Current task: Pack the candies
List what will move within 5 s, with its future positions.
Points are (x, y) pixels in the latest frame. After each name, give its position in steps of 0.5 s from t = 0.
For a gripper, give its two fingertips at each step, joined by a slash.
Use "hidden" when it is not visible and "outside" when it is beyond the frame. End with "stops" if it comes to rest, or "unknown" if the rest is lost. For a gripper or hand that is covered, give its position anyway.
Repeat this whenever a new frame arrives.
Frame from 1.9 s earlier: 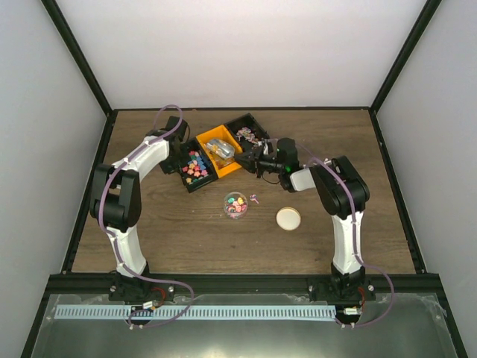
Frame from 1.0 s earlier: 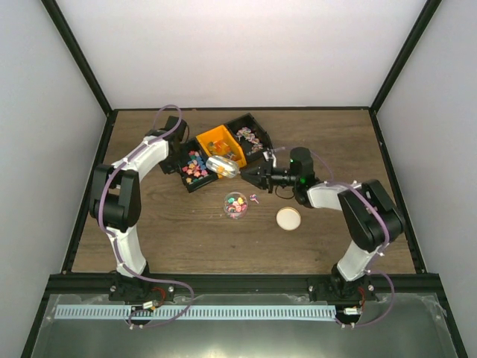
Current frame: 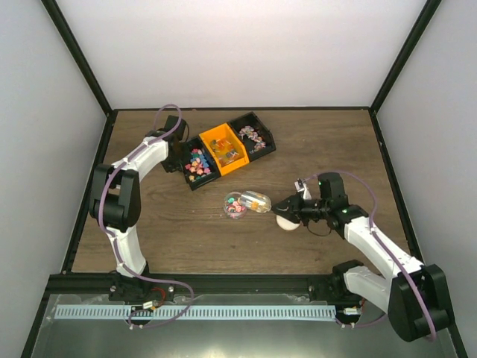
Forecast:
metal scoop: (258, 203) (256, 203) (256, 197) (261, 190) (283, 181) (285, 173) (283, 176) (282, 184) (292, 192) (296, 194) (300, 196)
black and orange candy bins: (225, 150) (226, 149) (227, 149) (227, 149) (227, 149) (228, 149) (231, 150) (235, 150) stops
robot's left gripper: (181, 166)/(183, 165) (182, 165)/(184, 164) (183, 166)/(185, 164) (183, 166)/(185, 165) (183, 165)/(185, 164) (184, 165)/(186, 164) (185, 163)/(187, 162) (188, 155)/(191, 154) (180, 167)/(192, 163) (179, 155)/(192, 150) (171, 157)/(186, 152)
robot's right gripper: (273, 208)/(274, 209) (268, 206)/(270, 208) (265, 200)/(268, 201) (272, 194)/(274, 195) (292, 186)/(294, 188) (292, 178)/(292, 180) (289, 181)/(291, 186) (292, 186)/(300, 200) (302, 193)/(315, 206) (312, 198)/(332, 216) (310, 212)/(322, 222)

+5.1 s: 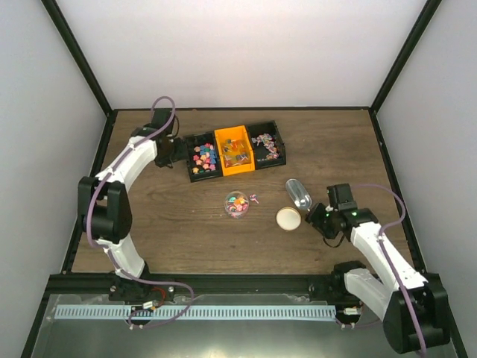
round gold jar lid: (288, 219) (288, 219) (286, 216) (285, 214) (285, 210) (256, 185) (229, 199) (225, 200) (230, 201) (235, 201) (236, 201)
robot's left gripper: (170, 160)/(184, 155) (165, 160)/(179, 154) (165, 163)/(179, 158) (165, 163)/(179, 158) (170, 165)/(183, 160) (182, 184)/(196, 178) (192, 194)/(206, 188) (200, 200)/(214, 195) (205, 201)/(218, 196) (207, 203)/(221, 197) (214, 201)/(228, 196)
robot's right gripper: (305, 216)/(316, 226) (293, 221)/(300, 225) (296, 221)/(297, 222) (295, 221)/(296, 221) (295, 216)/(295, 216) (265, 188)/(265, 188) (238, 200)/(238, 200) (235, 202)/(236, 202) (237, 201)/(239, 201) (239, 201)/(244, 201) (239, 201)/(244, 201)

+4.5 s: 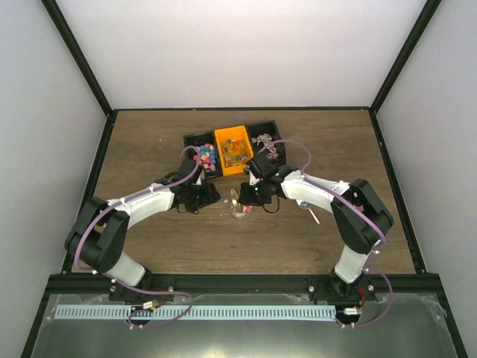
round gold jar lid: (236, 201) (236, 201) (237, 201) (239, 199) (245, 198) (251, 198) (253, 197) (252, 198) (249, 199) stops
robot's left gripper: (207, 203)/(221, 197) (214, 201)/(228, 196) (220, 204)/(233, 199) (221, 203)/(235, 198) (230, 205)/(244, 200) (233, 204)/(247, 199) (236, 200)/(250, 195) (239, 205)/(253, 201) (238, 206)/(253, 202) (237, 206)/(251, 202) (235, 207)/(249, 203)
robot's right gripper: (239, 201)/(244, 201) (239, 201)/(244, 201) (240, 200)/(245, 200) (243, 197)/(248, 197) (250, 199)/(255, 199) (259, 200)/(264, 200) (262, 200)/(268, 200) (264, 198)/(269, 199) (261, 201)/(266, 201) (263, 207)/(269, 207) (261, 205)/(266, 205)

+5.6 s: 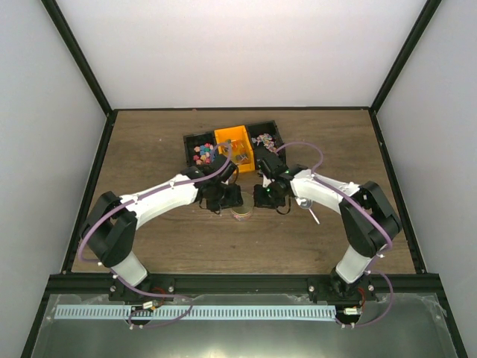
robot's left gripper: (227, 206)/(243, 203) (224, 206)/(240, 204) (221, 208)/(237, 205) (218, 207)/(234, 203) (217, 208)/(233, 204) (197, 192)/(220, 190) (192, 215)/(216, 219) (210, 215)/(232, 228) (218, 223)/(236, 241) (224, 218)/(242, 236) (224, 204)/(243, 220)
robot's right gripper: (255, 204)/(260, 204) (258, 202)/(264, 202) (257, 188)/(263, 188) (241, 194)/(247, 194) (242, 191)/(248, 192) (257, 169)/(272, 172) (249, 177)/(270, 178) (252, 189)/(273, 186) (247, 179)/(269, 173) (251, 171)/(273, 164) (252, 171)/(274, 165)

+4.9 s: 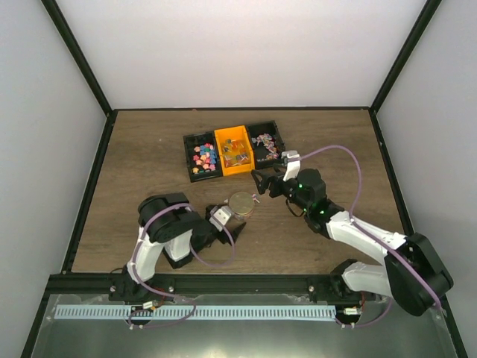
robot's left gripper: (225, 208)/(244, 225) (231, 200)/(248, 218) (234, 200)/(248, 216) (235, 205)/(246, 223) (236, 206)/(246, 225) stops
robot's right gripper: (253, 171)/(274, 165) (251, 170)/(273, 164) (249, 172)/(270, 166) (252, 182)/(258, 180) (246, 197)/(251, 195) (246, 198)/(248, 198) (251, 203)/(251, 203) (254, 220)/(255, 220) (248, 196)/(252, 195) (243, 197)/(244, 197) (249, 203)/(249, 203)

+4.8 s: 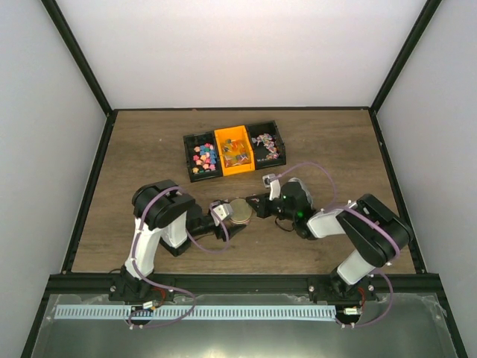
robot's right gripper: (246, 200)/(246, 200) (252, 212)/(252, 212) (252, 209)/(255, 208) (241, 197)/(244, 196) (243, 198)/(243, 198) (251, 209)/(251, 209) (254, 220)/(256, 219) (244, 200)/(246, 199) (246, 201)/(246, 201) (251, 209)/(251, 209) (250, 229)/(251, 228)

